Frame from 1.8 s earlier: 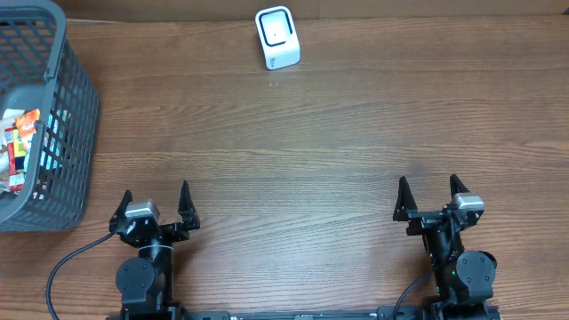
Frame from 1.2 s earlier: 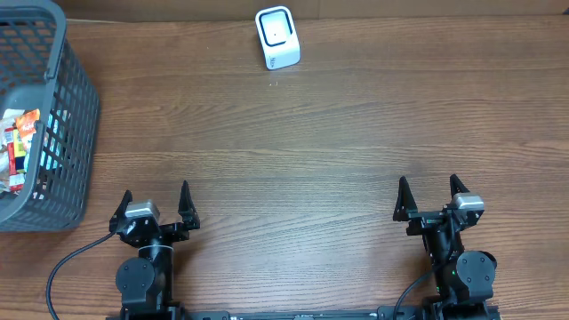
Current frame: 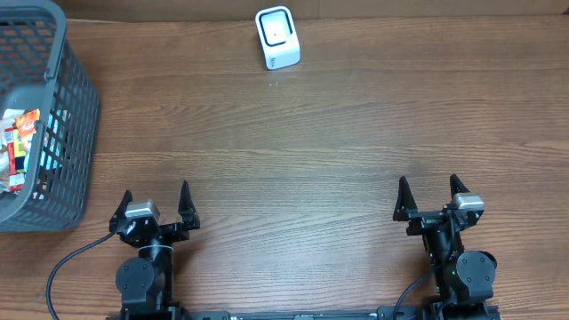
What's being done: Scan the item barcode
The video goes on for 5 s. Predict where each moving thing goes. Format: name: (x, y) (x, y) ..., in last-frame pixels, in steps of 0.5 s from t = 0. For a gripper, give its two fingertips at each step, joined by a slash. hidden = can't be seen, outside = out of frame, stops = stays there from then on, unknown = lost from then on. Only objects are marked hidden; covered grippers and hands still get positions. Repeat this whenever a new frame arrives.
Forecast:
robot's left gripper: (136, 192)/(183, 184) (136, 192)/(183, 184) (136, 192)/(183, 184) (141, 191)/(186, 184) (145, 189)/(191, 185) (143, 186)/(189, 182) (143, 186)/(189, 182) (139, 186)/(187, 182) (115, 187)/(171, 182) (95, 170)/(157, 164) (108, 143)/(166, 137)

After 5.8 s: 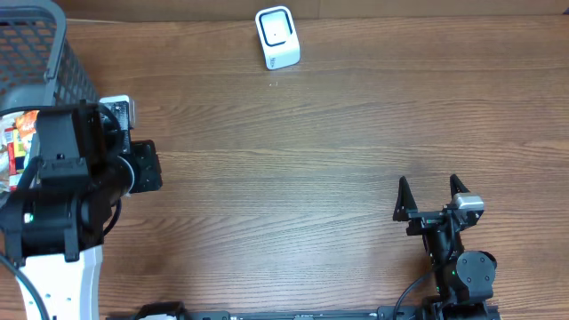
robot's left gripper: (149, 156)/(149, 156) (149, 158)/(149, 158) (141, 138)/(170, 131) (161, 127)/(202, 118) (115, 114)/(170, 104) outside/(27, 55) outside/(28, 103) (21, 135)/(63, 122) (50, 145)/(74, 137) (51, 144)/(72, 137) (16, 119)/(40, 111)

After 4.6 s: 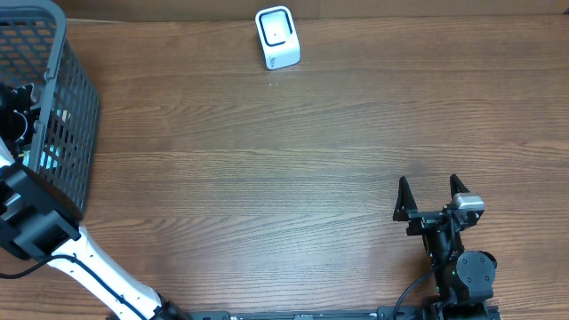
teal wipes packet: (44, 142) hidden hidden (123, 92) (244, 122) (321, 147) (336, 161) (337, 161) (336, 165) (338, 172) (342, 173)
small orange packet: hidden hidden hidden (110, 66) (231, 87) hidden hidden hidden hidden hidden (340, 165)
robot's left gripper: (50, 143)/(71, 136) outside/(21, 97) outside (121, 84)/(154, 85) (247, 113)/(272, 123) (325, 143)/(345, 157) (334, 152)/(353, 166) (334, 154)/(353, 168) (333, 156)/(351, 169) (337, 164)/(356, 177) (331, 160)/(366, 184)

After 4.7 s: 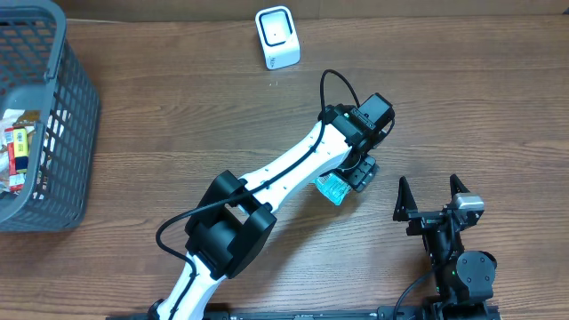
small orange packet: hidden (340, 165) (338, 165) (337, 164) (322, 155) (305, 144) (292, 141) (287, 151) (281, 160) (279, 164) (278, 165)
robot's left gripper: (334, 163)/(362, 182) (339, 147)/(375, 172) (329, 147)/(359, 164) (327, 149)/(354, 164) (331, 160)/(343, 167) (330, 146)/(337, 150) (280, 139)/(287, 142) (269, 163)/(291, 169) (253, 142)/(279, 144) (260, 155)/(272, 155) (277, 164)/(278, 164)

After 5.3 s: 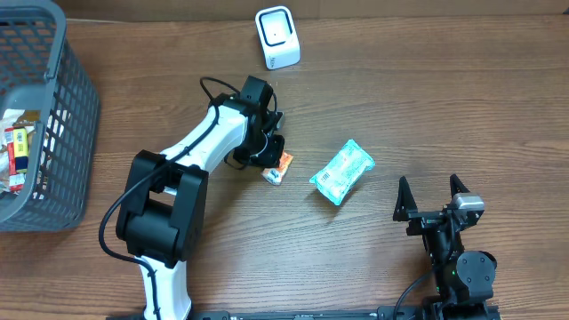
small orange packet: (277, 167) (261, 153) hidden (261, 155) (256, 157) (256, 158) (257, 158) (260, 160) (262, 163) hidden (278, 170)
robot's left gripper: (274, 164)/(274, 164) (261, 147)/(261, 147) (262, 152)/(263, 152) (259, 154)/(267, 157) (262, 150)/(264, 151) (252, 147)/(252, 147) (262, 154)/(262, 154) (268, 161)/(268, 161) (273, 164)/(273, 164) (287, 172)/(287, 172) (285, 127)/(310, 133)

